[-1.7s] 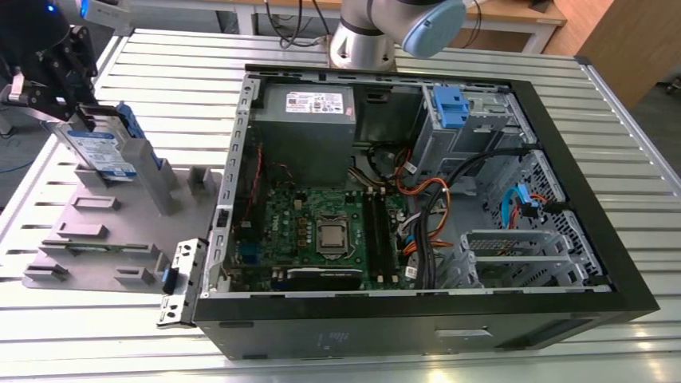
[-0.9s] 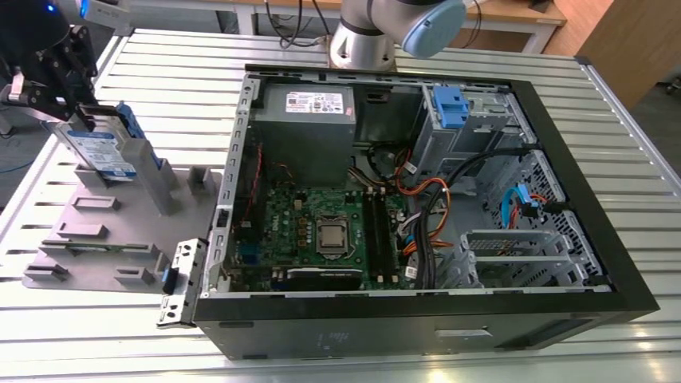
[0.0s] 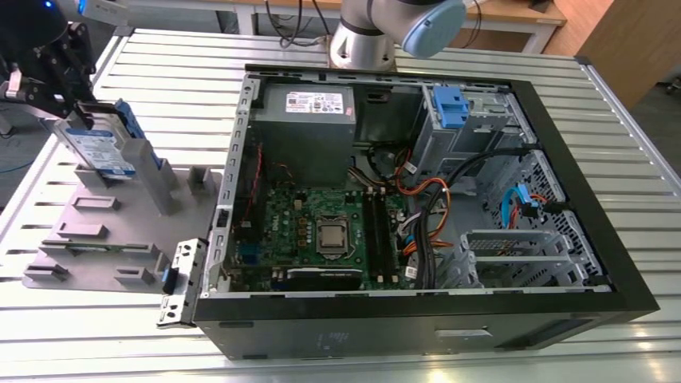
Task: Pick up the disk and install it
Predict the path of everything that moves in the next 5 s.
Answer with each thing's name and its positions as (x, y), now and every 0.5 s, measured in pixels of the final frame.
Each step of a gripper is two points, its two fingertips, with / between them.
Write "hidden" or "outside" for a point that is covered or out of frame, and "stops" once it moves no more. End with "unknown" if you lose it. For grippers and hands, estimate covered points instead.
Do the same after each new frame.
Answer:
hard disk in blue caddy: (105, 141) (102, 136) (100, 132) (98, 130) (97, 128) (93, 121) (86, 109) (79, 97) (73, 86) (66, 74) (60, 63)
black robot gripper: (87, 128)/(90, 119) (82, 122)/(86, 113) (78, 117)/(82, 109) (76, 115)/(80, 106) (74, 113)/(78, 104) (67, 104)/(72, 95) (58, 91)/(63, 82) (48, 78)/(54, 69) (38, 64)/(45, 56) (29, 51)/(36, 43) outside

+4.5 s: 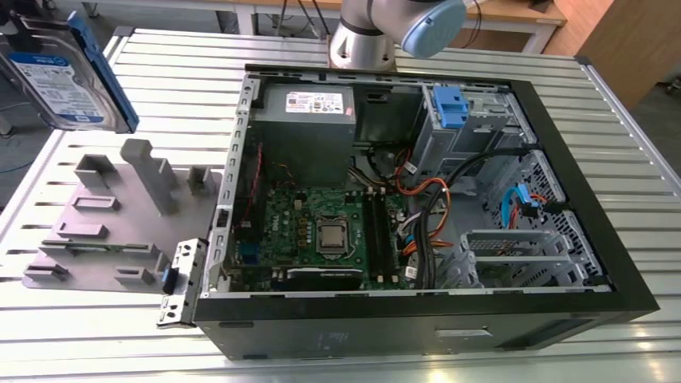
hard disk in blue caddy: (66, 74) (60, 63) (54, 52) (48, 41) (45, 34) (47, 34) (55, 34) (65, 34) (77, 35) (89, 35) (100, 35)

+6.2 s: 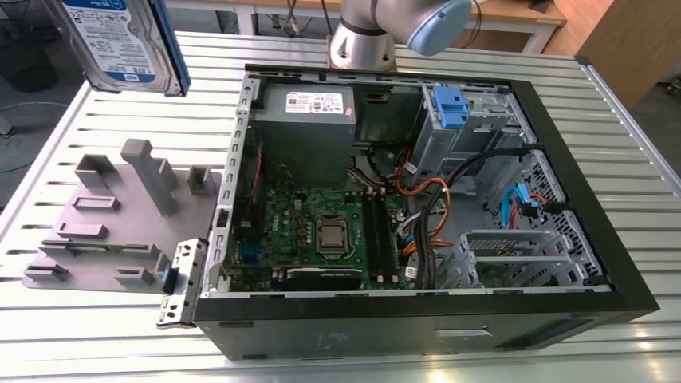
hard disk in blue caddy: (119, 35) (128, 36) (138, 36) (147, 36) (157, 36) (167, 37) (177, 37) (186, 38) (194, 38) (202, 38) (209, 38)

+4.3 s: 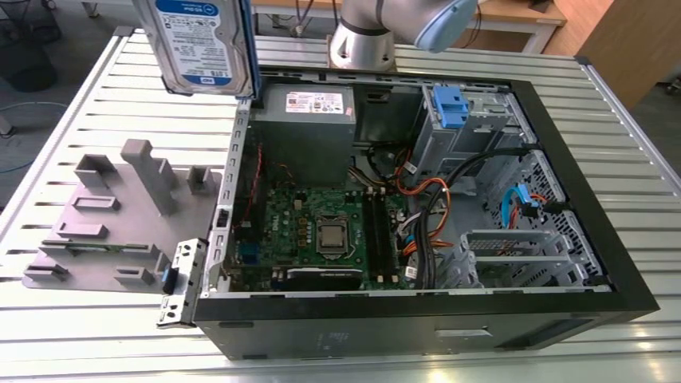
hard disk in blue caddy: (199, 38) (206, 38) (212, 39) (220, 39) (230, 40) (240, 40) (250, 40) (260, 40) (267, 41) (274, 41) (282, 41)

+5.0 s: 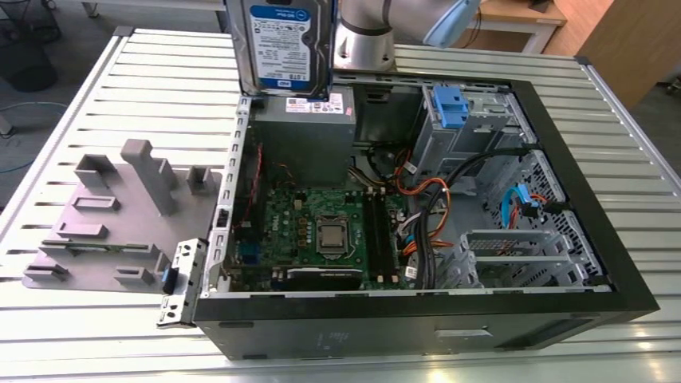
hard disk in blue caddy: (282, 41) (288, 41) (295, 42) (304, 43) (313, 43) (328, 43) (343, 44) (357, 45) (370, 45) (382, 46) (394, 47)
black robot gripper: (279, 3)/(281, 0) (285, 4)/(287, 0) (293, 5)/(294, 0) (302, 6)/(304, 0) (314, 6)/(315, 0) (330, 7)/(331, 0) (347, 8)/(346, 0) (362, 10)/(361, 1) (376, 10)/(375, 2) (389, 12)/(388, 3) (402, 13)/(400, 4)

